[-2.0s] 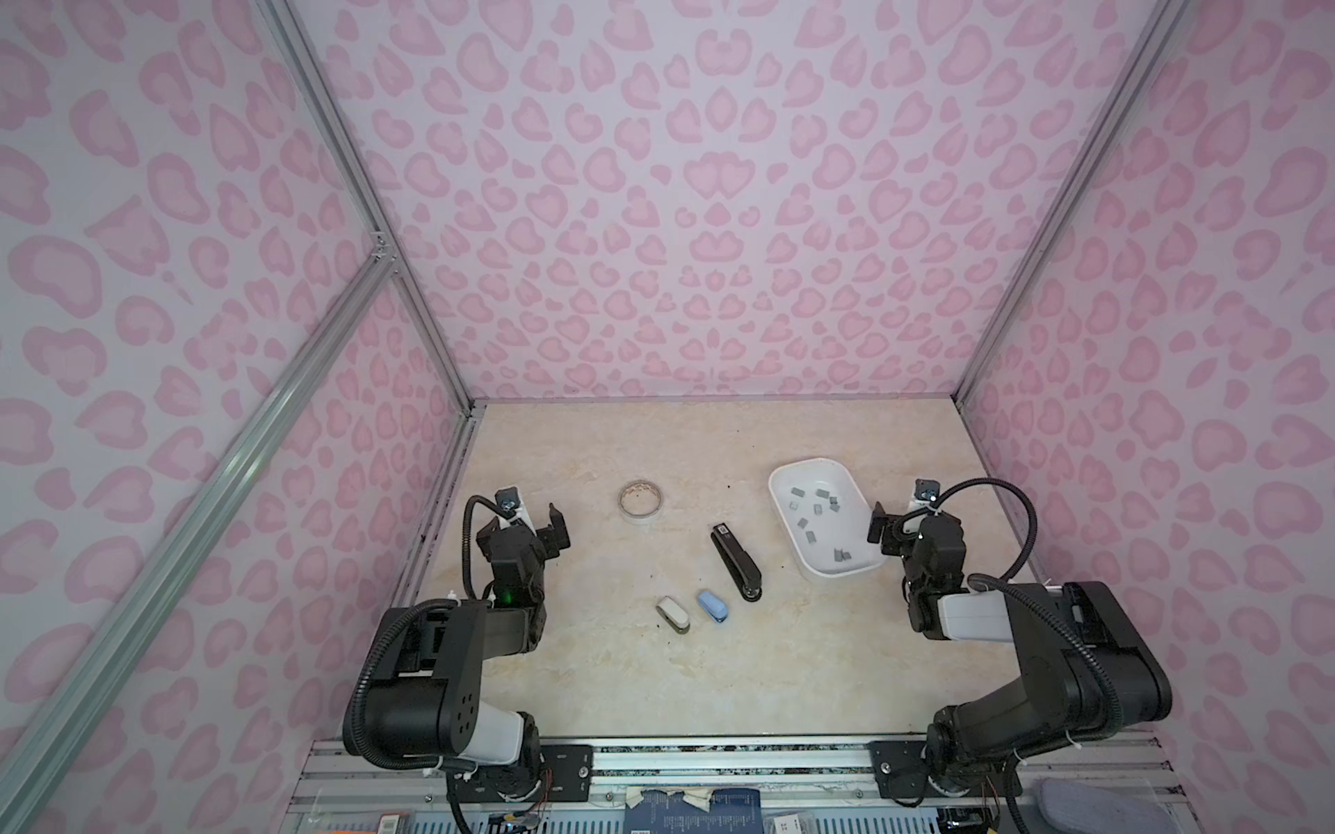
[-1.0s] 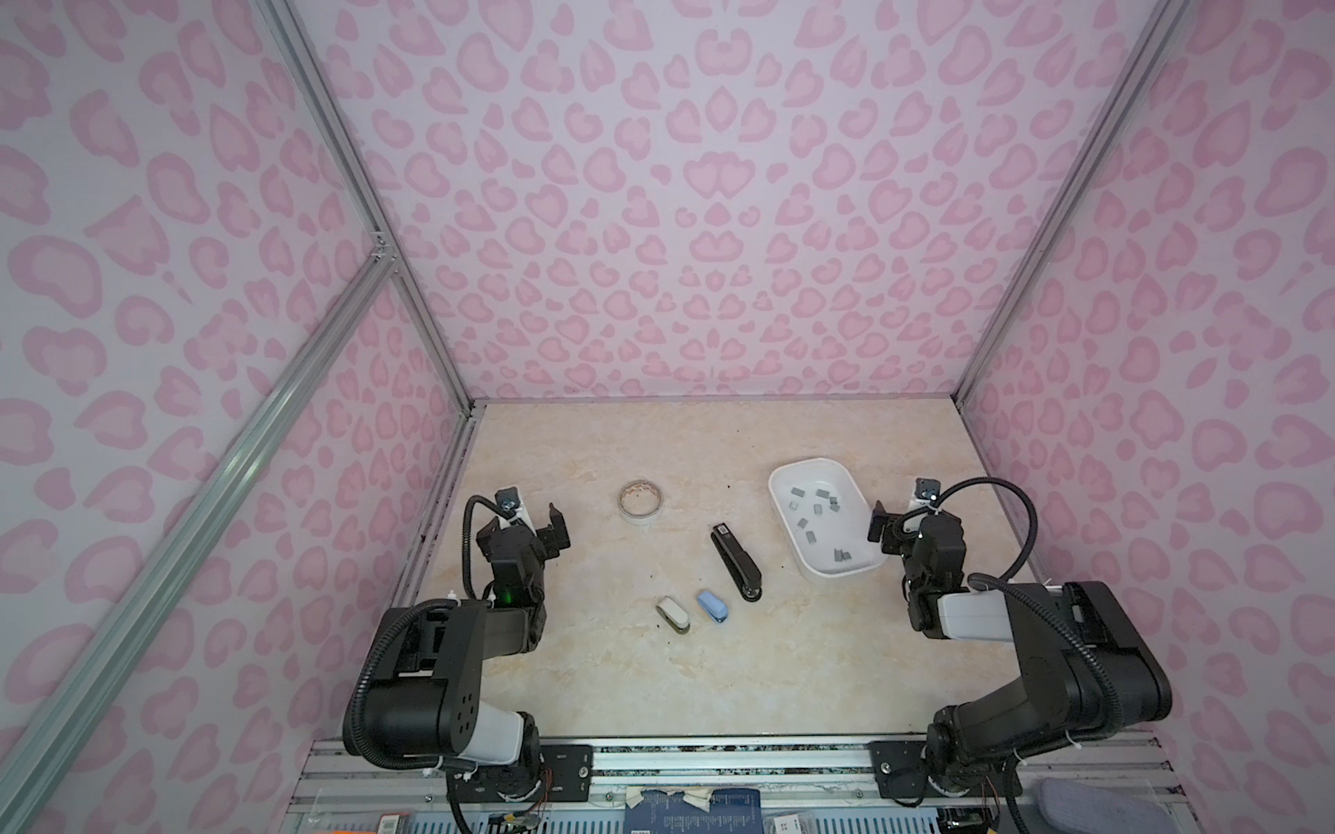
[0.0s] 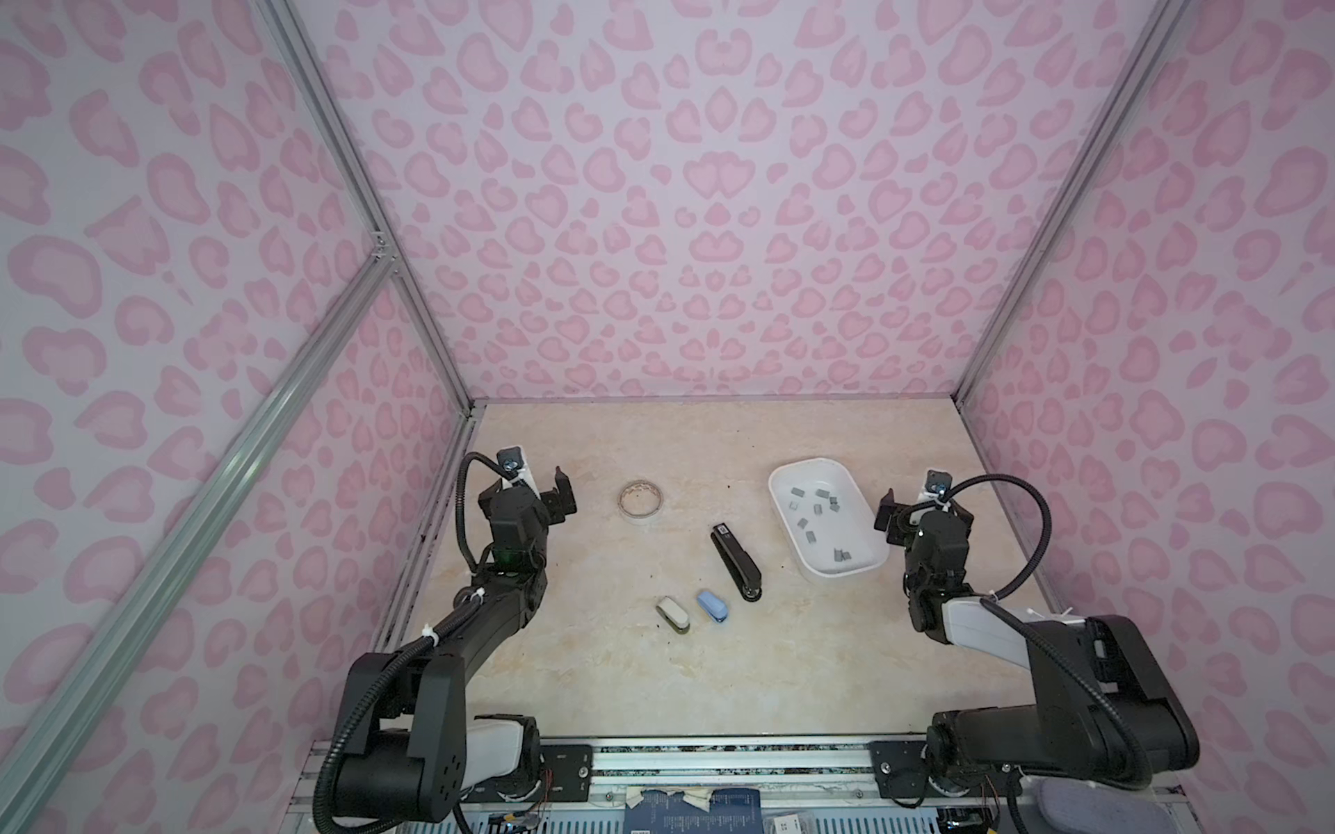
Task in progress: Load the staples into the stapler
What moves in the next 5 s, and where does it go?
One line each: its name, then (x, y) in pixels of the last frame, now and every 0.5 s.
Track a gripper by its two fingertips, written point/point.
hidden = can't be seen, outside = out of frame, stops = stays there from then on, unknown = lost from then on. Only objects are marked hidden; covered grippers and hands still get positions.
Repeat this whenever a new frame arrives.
robot's left gripper: (506, 482)/(560, 472) (501, 505)/(554, 488) (537, 534)/(582, 523) (606, 539)/(649, 542) (629, 536)/(671, 546) (660, 533)/(699, 551) (674, 516)/(709, 541) (706, 488)/(734, 523) (735, 504)/(748, 546) (766, 516)/(768, 556) (766, 530)/(766, 547)
robot's right gripper: (894, 490)/(950, 500) (871, 478)/(918, 493) (736, 577)/(774, 559) (737, 605)/(773, 589) (752, 586)/(784, 577) (758, 565)/(784, 561) (744, 543)/(774, 539) (777, 550)/(819, 547) (827, 554)/(873, 559) stops

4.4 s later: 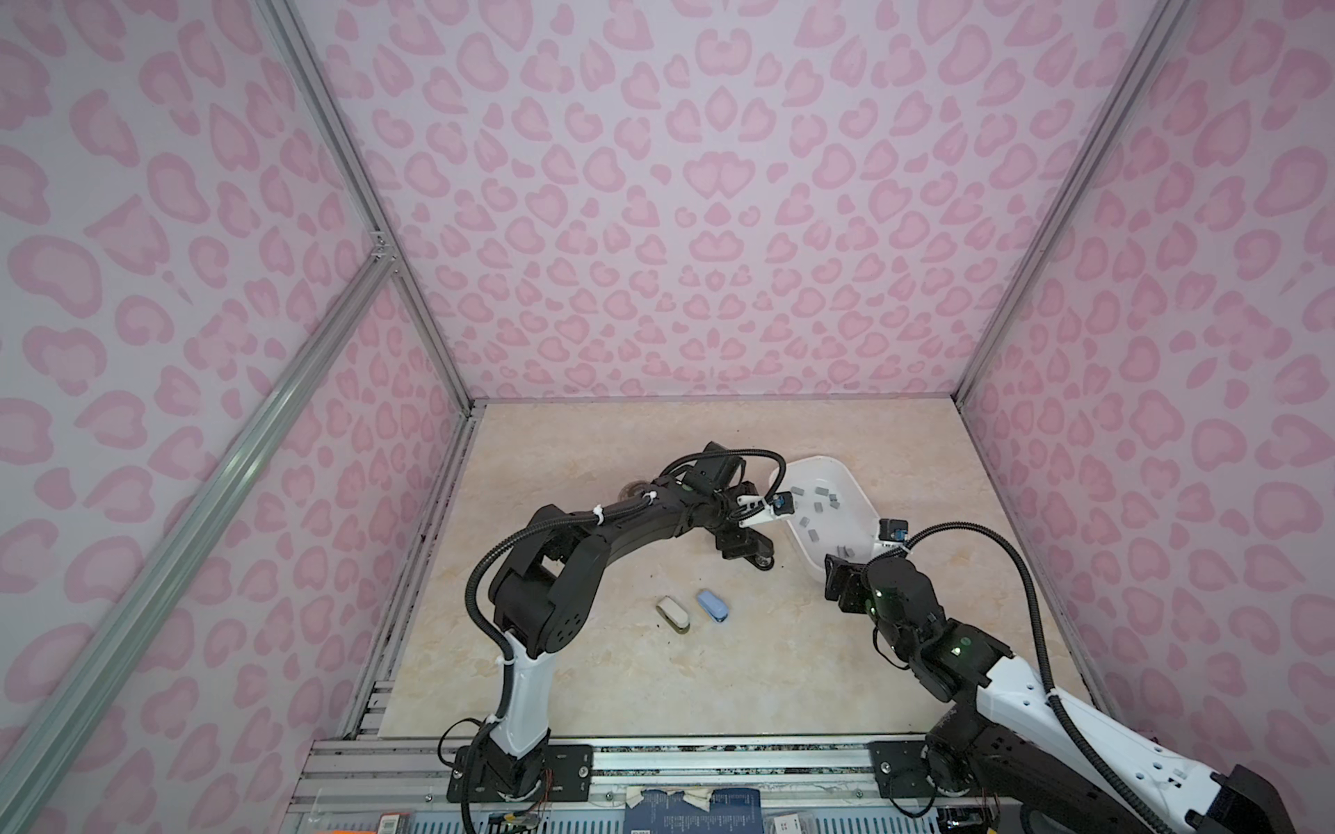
black stapler: (741, 542) (741, 544) (741, 546) (738, 539) (734, 528) (728, 528) (718, 546) (712, 559) (715, 561) stops
robot's left gripper: (764, 510)/(768, 551) (766, 527)/(766, 551) (762, 532)/(763, 553) (762, 539)/(762, 551) (752, 513)/(755, 528) (731, 520)/(740, 533) (731, 526)/(740, 540) (727, 537)/(735, 551) (729, 532)/(737, 547) (730, 534)/(738, 549) (736, 545)/(743, 561)
robot's right gripper: (828, 558)/(874, 562) (828, 561)/(874, 565) (829, 560)/(874, 565) (823, 559)/(863, 562) (803, 516)/(825, 517) (781, 521)/(800, 521) (753, 515)/(769, 515) (746, 533)/(758, 532) (755, 546)/(769, 546) (778, 530)/(803, 520) (769, 554)/(778, 534)

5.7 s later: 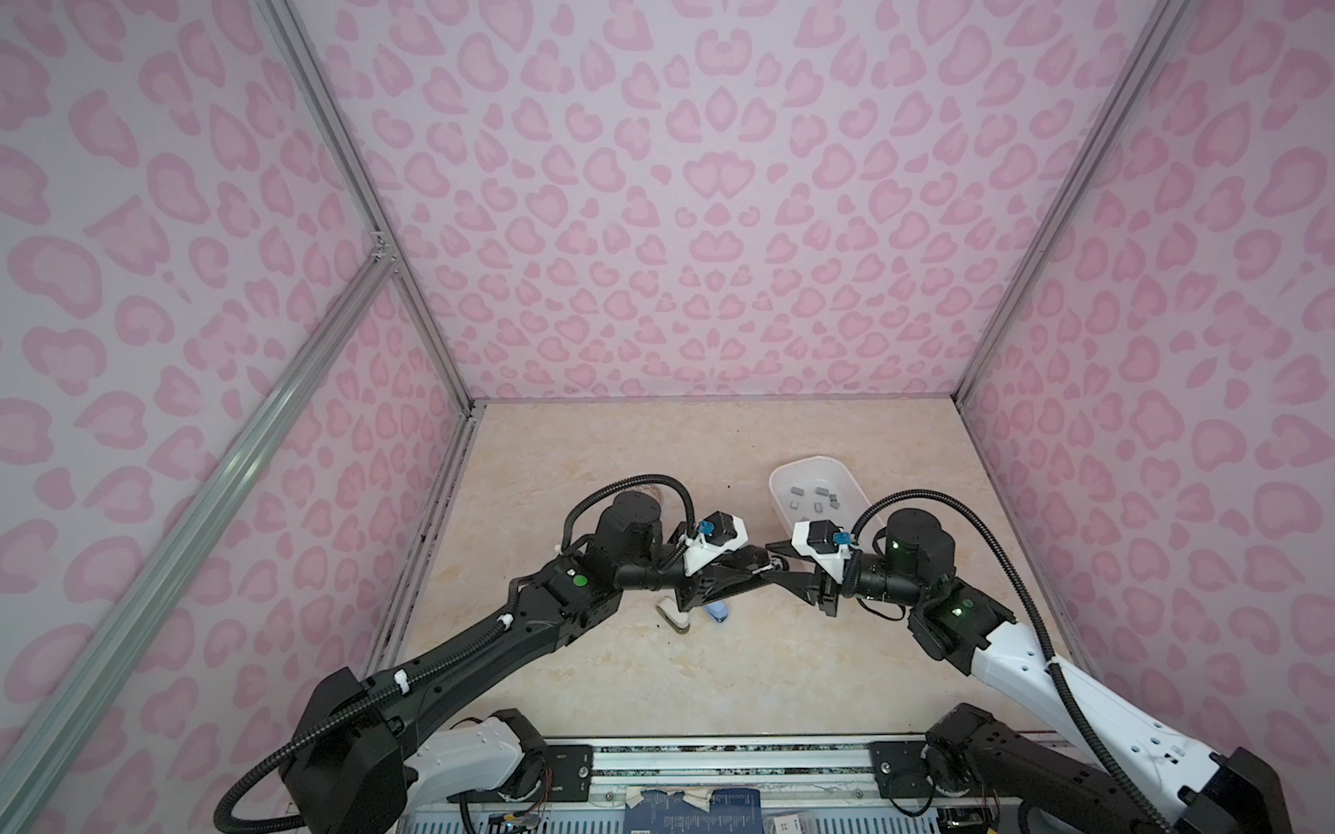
black stapler: (726, 573) (722, 580) (721, 589) (723, 585) (721, 582) (718, 568) (719, 548) (724, 546) (736, 538) (747, 540) (750, 545)
robot's left gripper: (746, 557)/(750, 574) (742, 561)/(746, 578) (739, 568)/(743, 586) (742, 566)/(745, 584) (715, 547)/(720, 566) (686, 531)/(694, 550) (628, 472)/(658, 492) (562, 454)/(623, 462) (589, 551)/(638, 552) (606, 552)/(653, 556) (610, 546)/(658, 554)
robot's right gripper: (761, 571)/(766, 548) (754, 577)/(755, 568) (738, 600)/(739, 585) (724, 596)/(724, 587) (735, 589)/(736, 583) (743, 582)/(744, 575) (755, 570)/(757, 564) (761, 564)/(764, 558) (751, 553)/(756, 549) (763, 562)/(768, 560) (760, 570)/(773, 565)

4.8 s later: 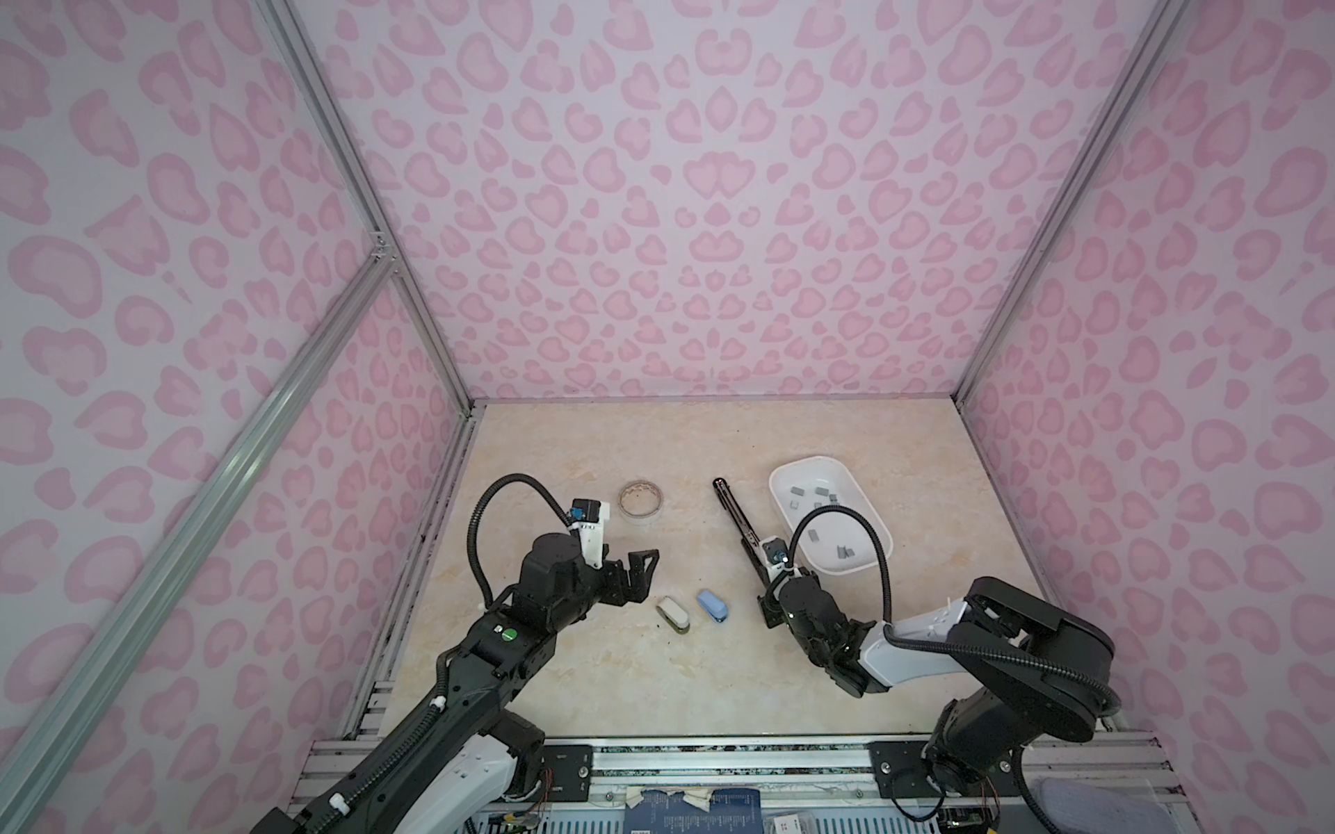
robot's left gripper: (610, 547)/(658, 554) (610, 549)/(657, 557) (608, 554)/(654, 561) (603, 556)/(651, 565) (604, 558)/(652, 565) (607, 558)/(655, 566) (622, 557)/(668, 567) (653, 556)/(697, 561) (665, 560)/(710, 560) (671, 568)/(712, 568) (690, 584)/(725, 587)
robot's right gripper: (764, 567)/(769, 565) (748, 567)/(776, 557) (713, 583)/(742, 566) (716, 623)/(743, 600) (711, 615)/(736, 596) (725, 607)/(751, 590) (719, 594)/(744, 579) (741, 601)/(768, 585) (721, 613)/(746, 596) (727, 611)/(753, 596) (766, 578)/(799, 569)

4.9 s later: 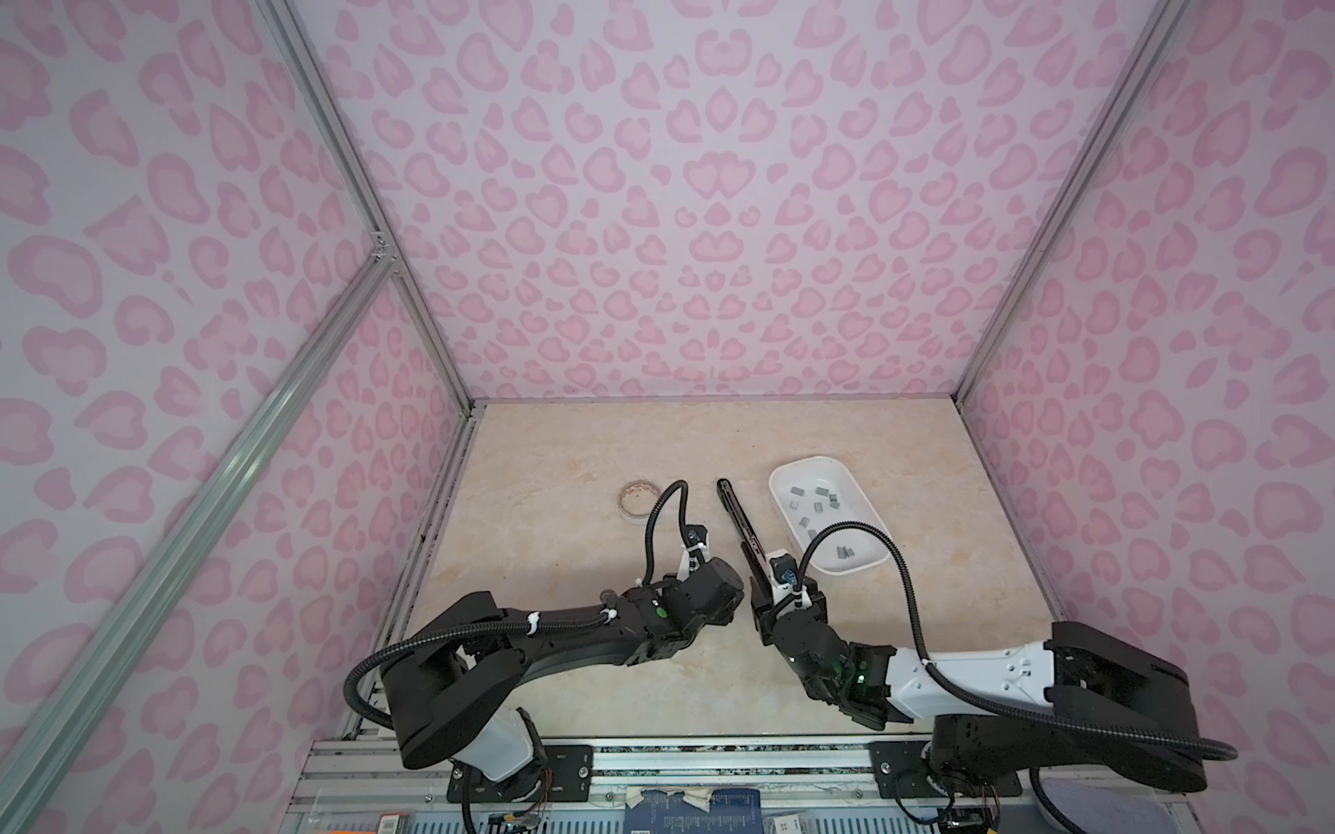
small blue stapler: hidden hidden hidden hidden (736, 603) (736, 600) (735, 598) (729, 601) (720, 598) (711, 590) (706, 591)
robot's left gripper: (691, 581)/(727, 584) (695, 583)/(725, 585) (701, 584)/(721, 585) (710, 584)/(722, 587) (736, 593)/(747, 601) (743, 590)/(754, 599) (743, 591)/(753, 600) (736, 593)/(747, 602) (726, 591)/(737, 599) (715, 579)/(727, 586) (713, 577)/(725, 584)
robot's right gripper: (753, 579)/(785, 569) (795, 583)/(829, 575) (782, 580)/(816, 572) (784, 574)/(815, 570) (763, 574)/(782, 569) (744, 584)/(754, 581) (752, 574)/(764, 570) (740, 590)/(751, 586) (728, 602)/(738, 598) (711, 613)/(721, 608) (736, 604)/(757, 594)

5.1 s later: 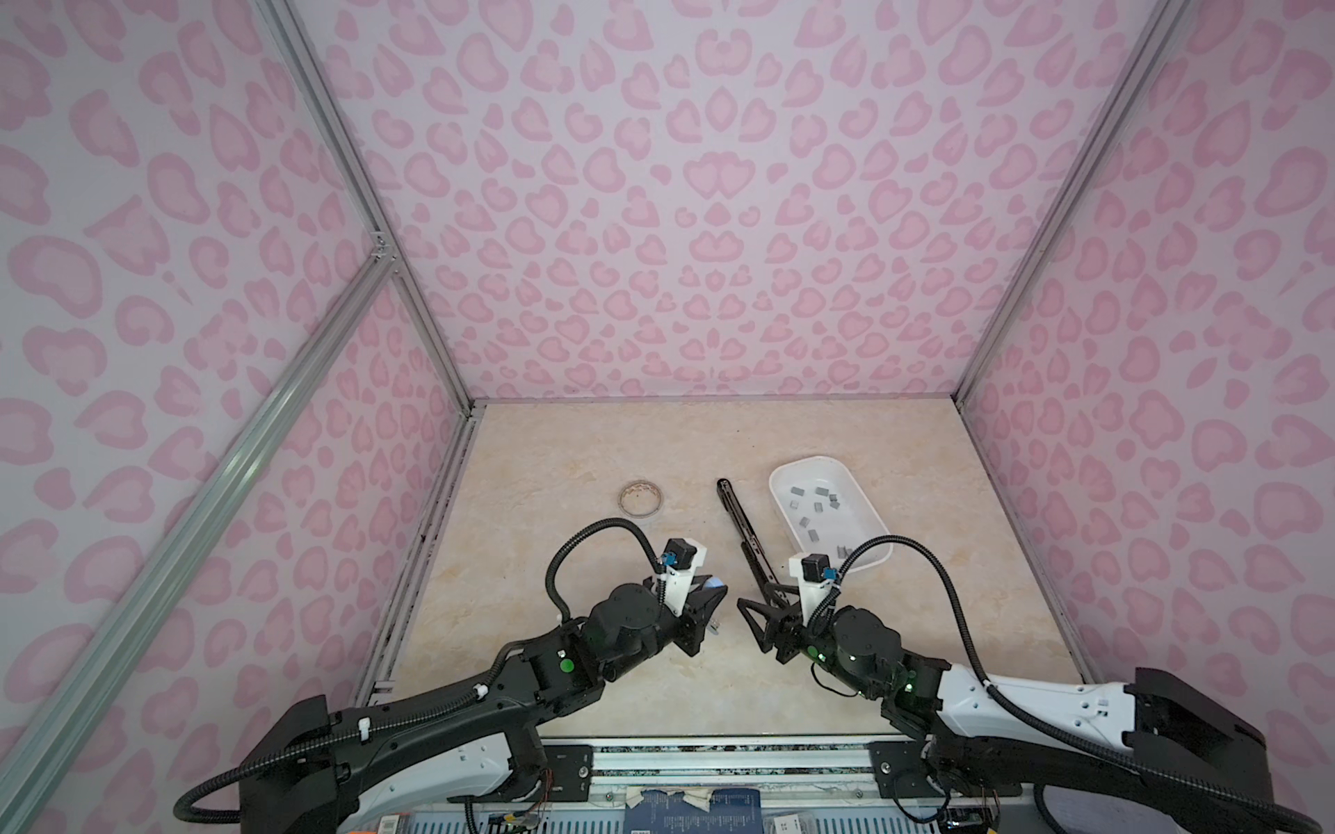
small blue stapler: (705, 592) (711, 613) (715, 631) (716, 635) (718, 640) (726, 616) (730, 596) hidden hidden hidden hidden
robot's left gripper: (714, 580)/(725, 588) (723, 601)/(733, 613) (733, 624)/(740, 638) (730, 630)/(736, 646) (733, 631)/(738, 647) (683, 575)/(719, 615) (614, 561)/(670, 574) (608, 555)/(666, 566) (606, 553)/(665, 564) (589, 553)/(647, 559) (590, 560)/(644, 560)
robot's right gripper: (738, 602)/(764, 588) (720, 657)/(734, 610) (708, 683)/(710, 636) (699, 679)/(698, 652) (701, 667)/(700, 657) (709, 626)/(715, 618) (719, 599)/(728, 595) (723, 587)/(732, 584) (716, 587)/(738, 579) (696, 617)/(727, 594) (672, 624)/(697, 601)

